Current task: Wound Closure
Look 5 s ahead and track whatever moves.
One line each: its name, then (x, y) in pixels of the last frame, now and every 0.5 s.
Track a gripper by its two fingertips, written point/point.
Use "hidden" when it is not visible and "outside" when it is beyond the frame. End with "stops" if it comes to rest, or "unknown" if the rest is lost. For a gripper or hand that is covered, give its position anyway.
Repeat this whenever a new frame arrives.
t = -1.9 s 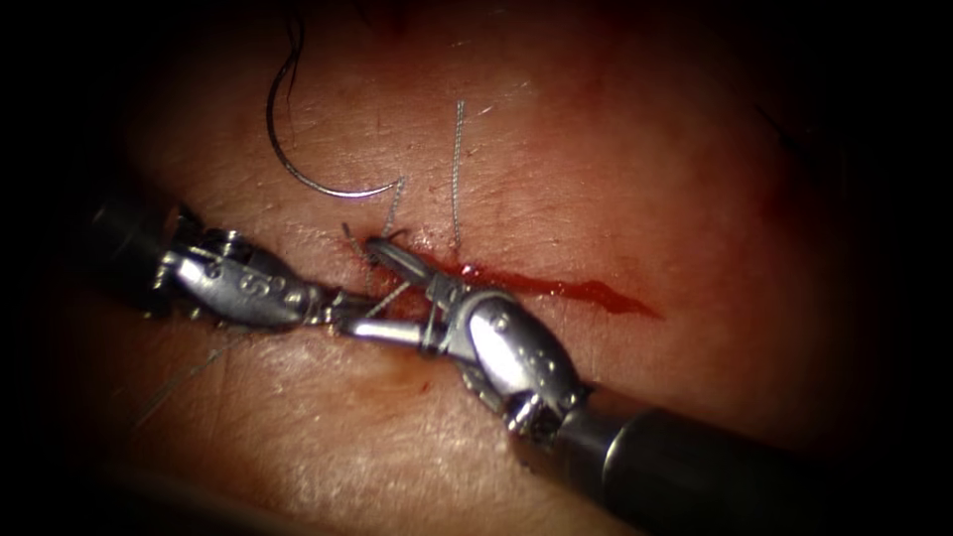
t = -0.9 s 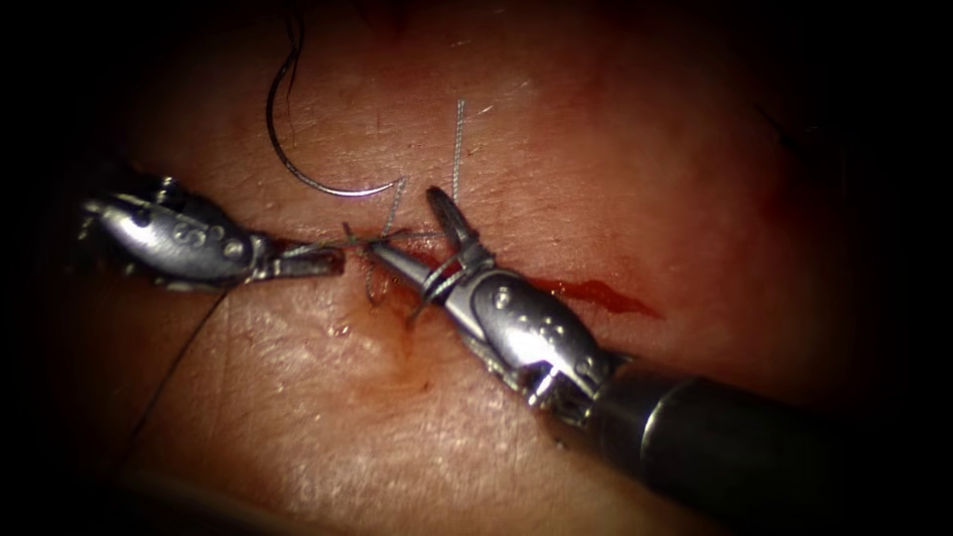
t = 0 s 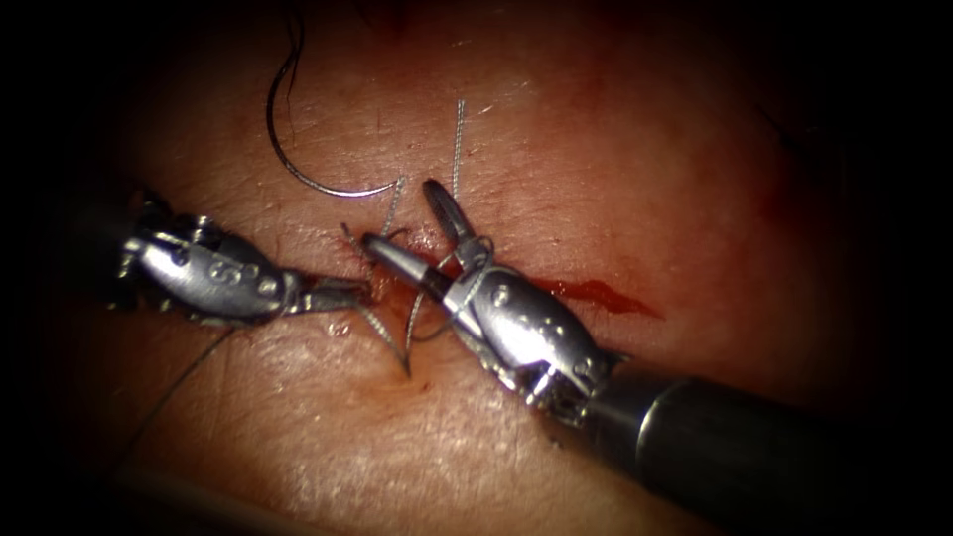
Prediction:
grey braided suture thread: (354, 304) (317, 255) (304, 233) (328, 251) (352, 271) (365, 284) (364, 288) (364, 293) (358, 297) (345, 257) (333, 183)
left gripper: (371, 287)/(369, 301) (380, 155)/(379, 170) (392, 113)/(390, 127) (407, 206)/(405, 218) (413, 279)/(412, 290) (399, 299)/(399, 311) (399, 306)/(399, 319) (398, 314)/(398, 327) (394, 320)/(394, 333) (360, 247)/(360, 258) (370, 77)/(369, 87)
right gripper: (365, 238)/(429, 182) (306, 291)/(360, 227) (285, 312)/(334, 240) (318, 283)/(374, 204) (357, 256)/(420, 175) (394, 209)/(468, 159) (395, 178)/(466, 139) (400, 170)/(466, 137) (414, 156)/(440, 141) (409, 172)/(422, 162) (402, 214)/(415, 205)

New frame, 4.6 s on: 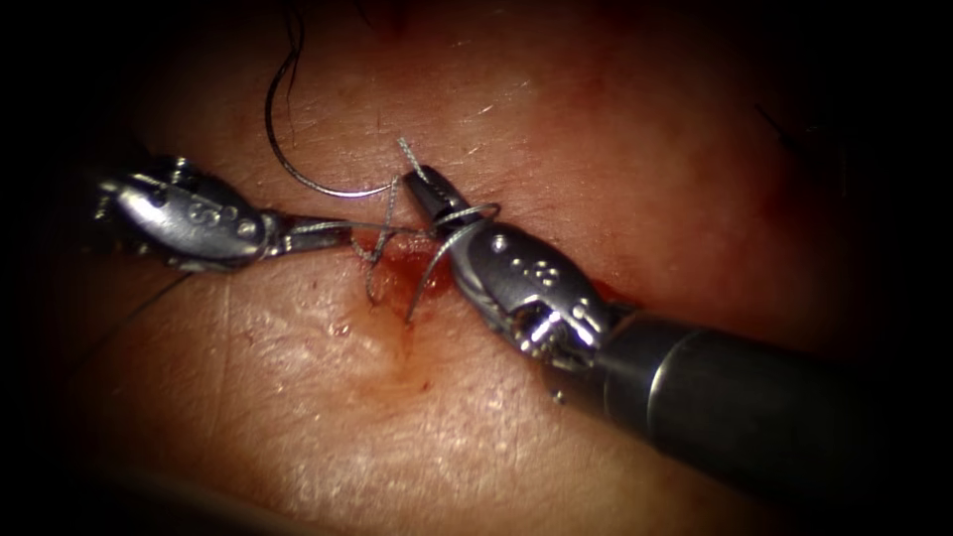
curved suture needle: (304, 153) (301, 158) (303, 154) (305, 151) (305, 152) (304, 153) (304, 158) (305, 176) stops
grey braided suture thread: (343, 247) (331, 167) (362, 182) (388, 197) (397, 211) (424, 232) (419, 241) (335, 268) (337, 258) (345, 251) (333, 265)
left gripper: (351, 228)/(351, 240) (375, 39)/(374, 49) outside outside outside outside outside outside outside (393, 109)/(411, 192) outside
right gripper: (407, 177)/(420, 167) (401, 223)/(414, 214) (410, 311)/(422, 301) (408, 386)/(420, 376) (369, 408)/(381, 397) (354, 423)/(366, 412) (351, 445)/(364, 434) (351, 459)/(363, 447) stops

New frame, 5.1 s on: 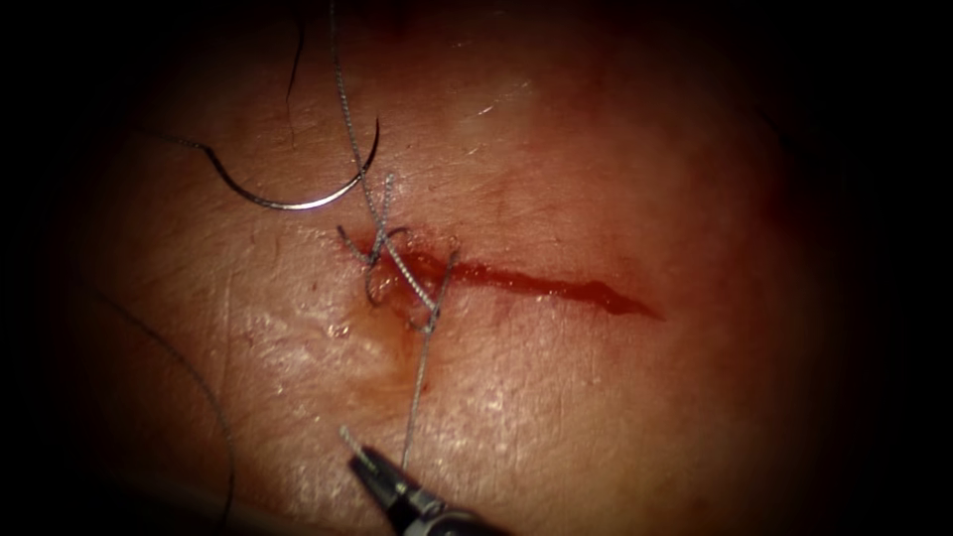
curved suture needle: (304, 182) (304, 182) (304, 182) (304, 182) (303, 182) (299, 183) (293, 174) (287, 166) (281, 161) (279, 159) (284, 151)
grey braided suture thread: (331, 268) (338, 269) (341, 270) (339, 272) (337, 274) (337, 274) (338, 274) (339, 274) (360, 270) (401, 260) (401, 257)
left gripper: outside outside (293, 253)/(343, 351) (335, 228)/(363, 284) (374, 203)/(384, 226) (393, 187)/(400, 207) (394, 184)/(399, 200) (394, 181)/(397, 192) (442, 131)/(443, 140) (536, 31)/(536, 40) (536, 29)/(536, 38)
right gripper: (351, 459)/(363, 447) (351, 460)/(363, 448) (350, 461)/(362, 449) (348, 462)/(360, 450) (345, 464)/(358, 452) (341, 468)/(354, 456) (338, 471)/(351, 459) (336, 473)/(349, 461) (341, 464)/(353, 452) (354, 440)/(367, 428) (357, 440)/(369, 428)

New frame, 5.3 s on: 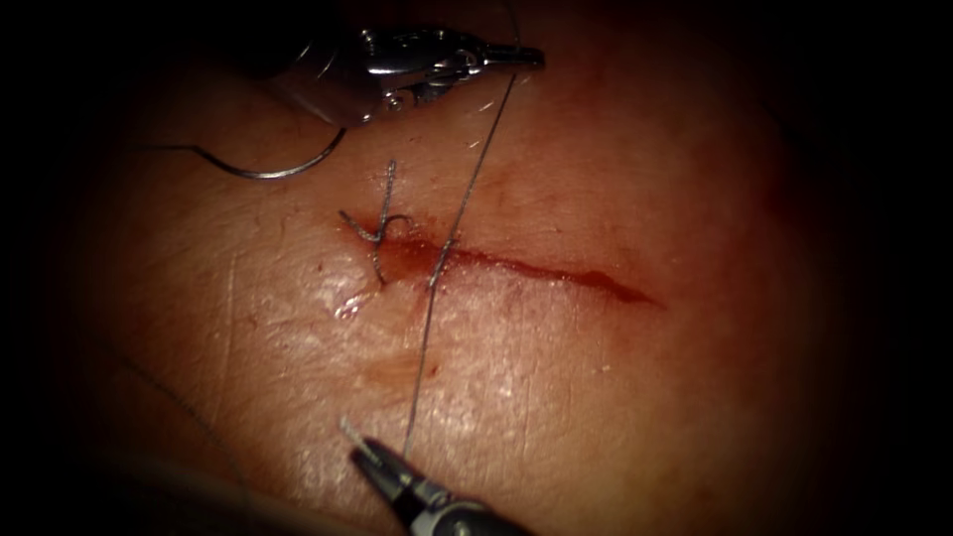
grey braided suture thread: (401, 262) (396, 274) (417, 283) (444, 249) (442, 248) (441, 248) (440, 248) (442, 253) (449, 260) (449, 269) (439, 276)
left gripper: (541, 54)/(541, 63) (542, 51)/(542, 60) (506, 22)/(506, 31) outside outside outside (429, 23)/(431, 33) (436, 32)/(439, 44) (446, 33)/(449, 46) outside outside
right gripper: (351, 451)/(365, 439) (331, 529)/(344, 523) outside outside outside outside (538, 328)/(546, 262) (542, 309)/(546, 278) (553, 309)/(555, 295) (496, 397)/(497, 385) (401, 480)/(405, 466)

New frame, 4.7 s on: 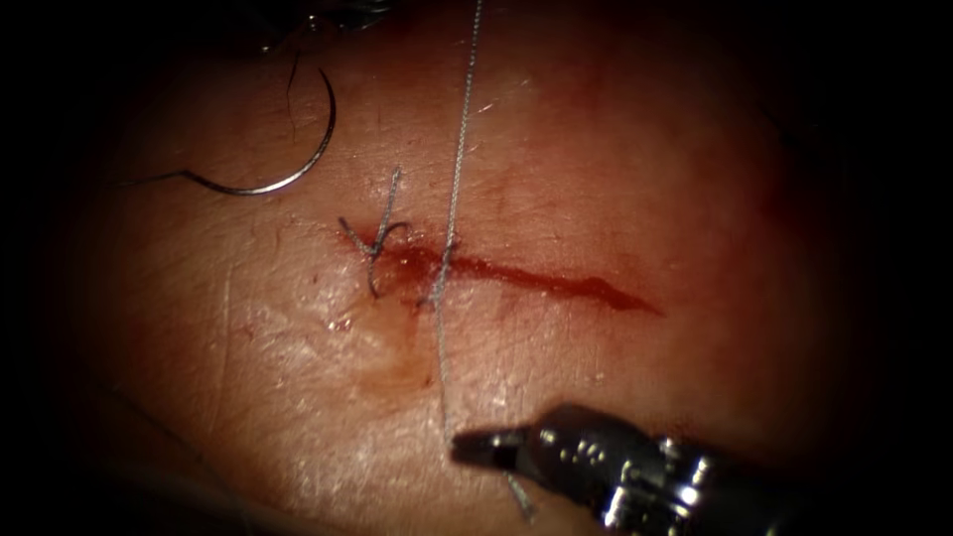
grey braided suture thread: (445, 272) (435, 279) (432, 283) (432, 283) (429, 283) (418, 263) (394, 258) (362, 284) (357, 284) (356, 275) (353, 276)
left gripper: outside outside outside outside (496, 0)/(499, 7) (428, 39)/(433, 53) (397, 126)/(405, 142) (376, 259)/(385, 274) (372, 289)/(380, 303) (362, 281)/(369, 294) (365, 288)/(373, 301)
right gripper: (453, 453)/(454, 441) (379, 496)/(383, 482) (360, 512)/(364, 498) (364, 511)/(368, 500) (434, 530)/(441, 513) (374, 372)/(392, 297) (337, 297)/(359, 217) (345, 260)/(374, 185) (340, 258)/(358, 192) (347, 288)/(334, 227) (359, 282)/(350, 215)

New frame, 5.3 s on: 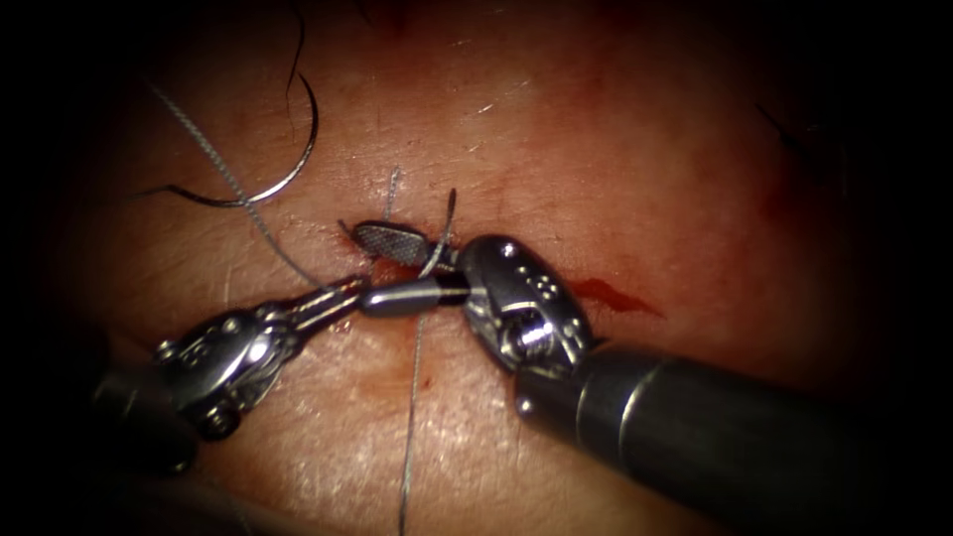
curved suture needle: (267, 165) (258, 171) (258, 171) (256, 172) (249, 176) stops
grey braided suture thread: (353, 275) (353, 272) (353, 285) (353, 287) (356, 274) (357, 280) (351, 301) (368, 289) (364, 276) (353, 266) (344, 258)
left gripper: (362, 280)/(369, 293) (357, 264)/(365, 278) (370, 288)/(377, 303) (375, 295)/(381, 310) (372, 274)/(378, 289) (396, 270)/(401, 286) (396, 306)/(399, 321) (361, 339)/(363, 354) (339, 335)/(341, 350) (321, 322)/(323, 337) (307, 311)/(310, 326)
right gripper: (362, 302)/(354, 232) (378, 335)/(368, 262) (364, 284)/(361, 247) (362, 244)/(363, 230) (369, 242)/(370, 230) (384, 367)/(354, 313) (398, 460)/(339, 400) (412, 487)/(345, 432) (462, 424)/(400, 366) (520, 341)/(467, 279) (566, 275)/(520, 208)

